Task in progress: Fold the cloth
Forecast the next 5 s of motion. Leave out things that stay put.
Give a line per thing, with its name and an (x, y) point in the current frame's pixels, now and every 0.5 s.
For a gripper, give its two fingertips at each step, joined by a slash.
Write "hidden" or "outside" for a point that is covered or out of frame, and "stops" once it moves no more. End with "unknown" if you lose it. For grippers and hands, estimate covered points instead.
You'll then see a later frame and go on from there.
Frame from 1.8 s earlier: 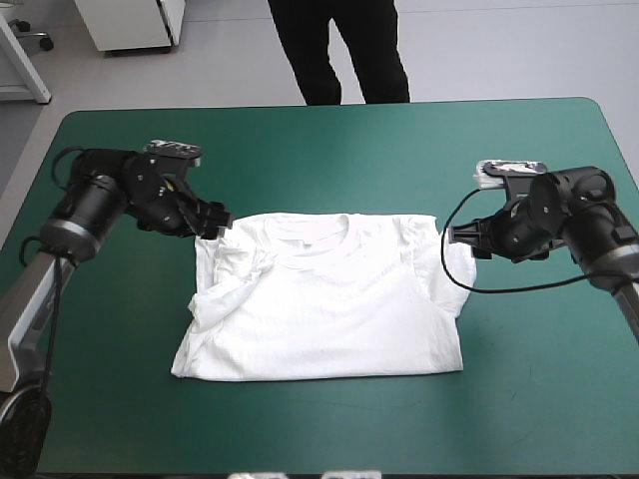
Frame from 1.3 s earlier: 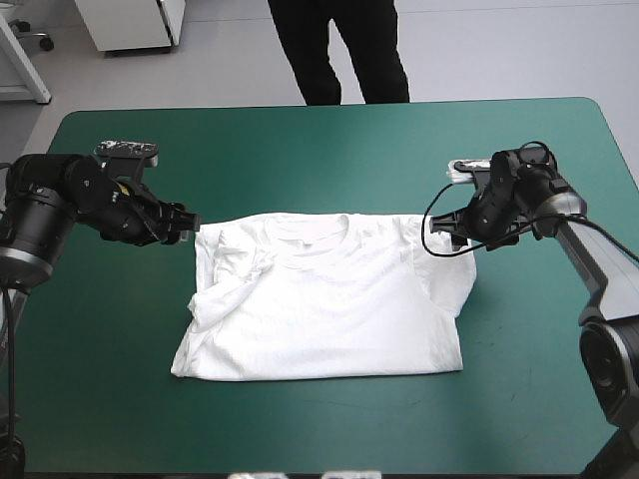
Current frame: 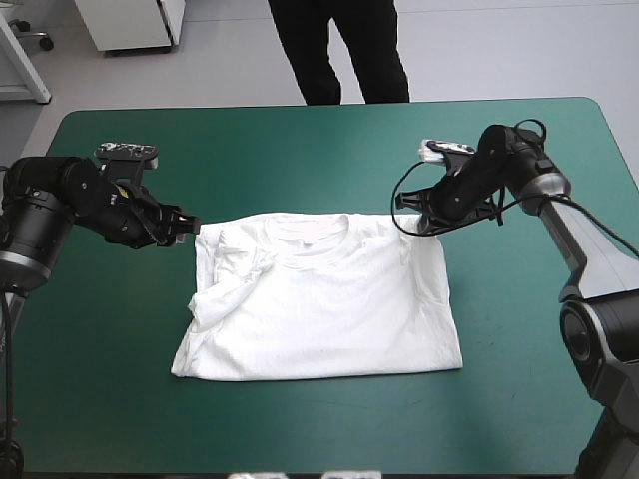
left gripper: (184, 239)/(165, 244) (184, 239)/(165, 244) (180, 243)/(161, 249) (176, 294)/(160, 303) (188, 346)/(171, 359) (193, 356)/(176, 370) (191, 361)/(177, 372) (187, 366)/(181, 371) stops
right gripper: (420, 231)/(425, 232) (367, 267)/(372, 268) (397, 230)/(418, 226) (440, 272)/(462, 268) (460, 296)/(481, 292) (463, 300)/(484, 296) (463, 301)/(484, 297) (458, 316)/(478, 312) (450, 338)/(470, 335) (443, 360)/(462, 357) (437, 363)/(444, 363)

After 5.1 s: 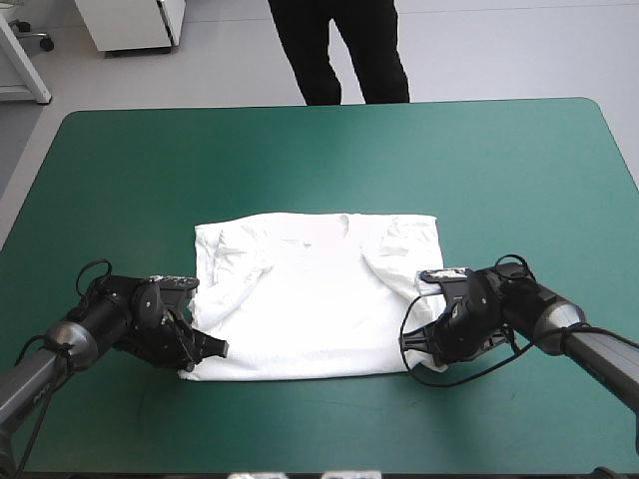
white T-shirt: (319, 299) (320, 259) (321, 242) stops
left gripper: (187, 367)/(183, 371) (200, 278)/(195, 282) (216, 228)/(211, 232) (224, 218)/(219, 221) (232, 213)/(218, 214) (250, 205)/(229, 206) (288, 221)/(276, 223) (312, 240)/(306, 243) (313, 245)/(309, 249) stops
right gripper: (436, 363)/(441, 363) (443, 284)/(448, 285) (445, 225)/(450, 226) (434, 214)/(439, 215) (428, 214)/(443, 215) (434, 203)/(459, 204) (438, 199)/(463, 200) (440, 197)/(465, 200) (429, 212)/(460, 219) (414, 231)/(439, 235) (400, 245)/(410, 242)

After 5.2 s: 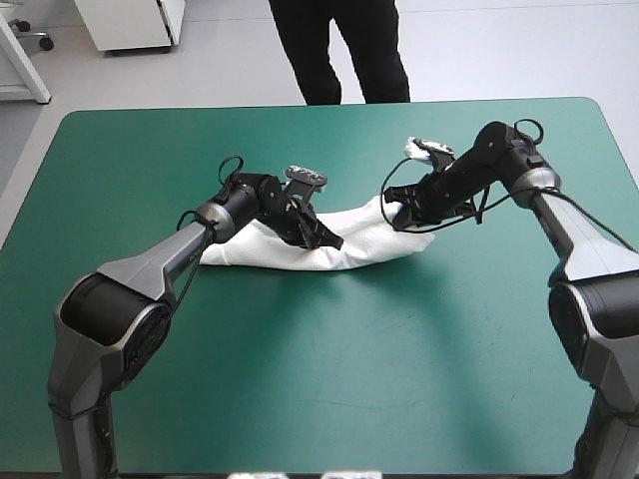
white T-shirt: (316, 237) (303, 228) (288, 227) (273, 229) (265, 234) (264, 235) (264, 235) (263, 235) (273, 234) (357, 233) (463, 236)
left gripper: (313, 245)/(309, 249) (313, 245)/(309, 249) (242, 235)/(237, 239) (190, 277)/(185, 282) (181, 296)/(177, 301) stops
right gripper: (394, 226)/(400, 226) (359, 201)/(365, 201) (332, 203)/(338, 203) (285, 214)/(291, 214) (254, 215)/(282, 212) (282, 215)/(315, 210) (296, 231)/(322, 227) (304, 245)/(320, 243) (320, 238)/(325, 238) (403, 241)/(408, 241) (514, 247)/(519, 247)

